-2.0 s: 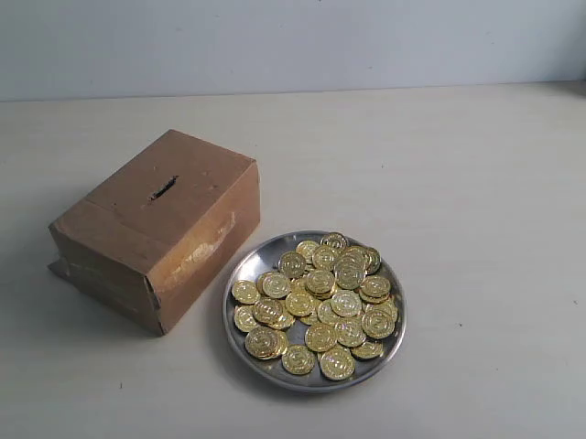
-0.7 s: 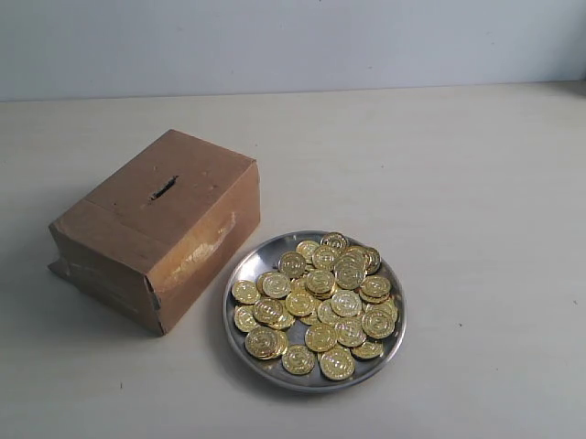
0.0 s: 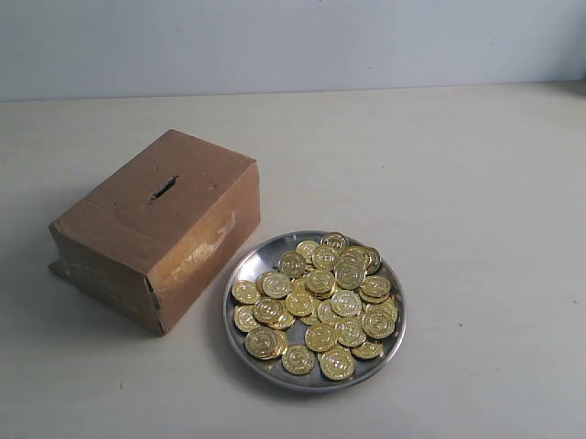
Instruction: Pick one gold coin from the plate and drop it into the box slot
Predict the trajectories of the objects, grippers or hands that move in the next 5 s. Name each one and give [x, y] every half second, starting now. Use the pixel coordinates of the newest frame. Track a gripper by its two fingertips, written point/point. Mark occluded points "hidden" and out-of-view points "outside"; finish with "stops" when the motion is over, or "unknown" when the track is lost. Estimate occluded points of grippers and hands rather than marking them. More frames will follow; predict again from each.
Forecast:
robot's right gripper: outside outside outside outside outside outside outside [349, 194]/[350, 194] [322, 259]/[322, 259] [302, 322]/[306, 277] [295, 324]/[302, 281]

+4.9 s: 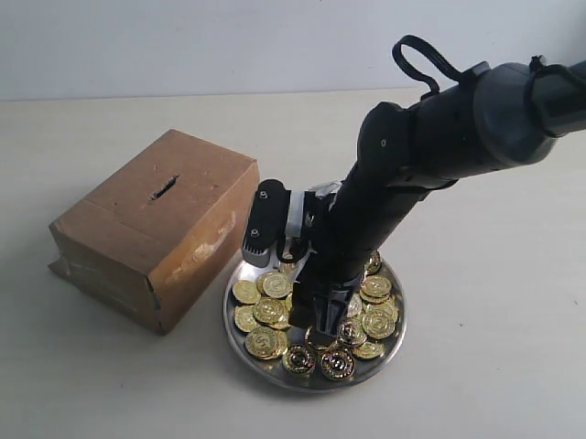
gold coin: [299, 304] hidden hidden hidden hidden hidden hidden [284, 254] [278, 227] [274, 207] [272, 194]
robot's left gripper: outside outside outside outside outside outside outside outside [56, 158]/[58, 156] [215, 203]/[236, 183] [252, 196]/[277, 175]
robot's right gripper: [296, 325]/[303, 281] [290, 318]/[298, 275] [291, 325]/[299, 282] [291, 318]/[297, 287] [289, 312]/[295, 280] [286, 299]/[290, 263] [285, 301]/[288, 262] [275, 268]/[280, 229] [272, 256]/[279, 218] [264, 217]/[274, 181] [264, 212]/[274, 176]

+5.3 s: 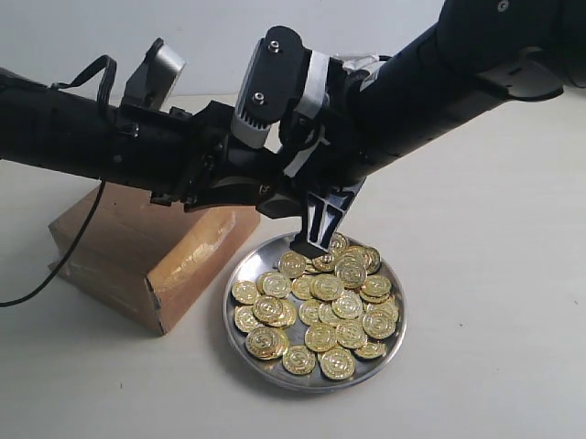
gold coin: [272, 193] hidden hidden [240, 185] [146, 163] [154, 181] hidden hidden hidden hidden hidden
robot's left gripper: [274, 196]/[301, 175] [277, 196]/[293, 184] [283, 190]/[285, 190] [249, 175]/[251, 175] [160, 163]/[161, 164] [167, 184]/[168, 185] [154, 177]/[180, 191] outside/[87, 4] outside outside outside
robot's right gripper: [263, 211]/[274, 175] [263, 211]/[274, 175] [260, 218]/[277, 166] [309, 187]/[313, 180] [339, 232]/[339, 232] [339, 233]/[339, 233] [339, 233]/[339, 233] [330, 214]/[331, 214] [331, 211]/[331, 211] [447, 34]/[447, 33] outside

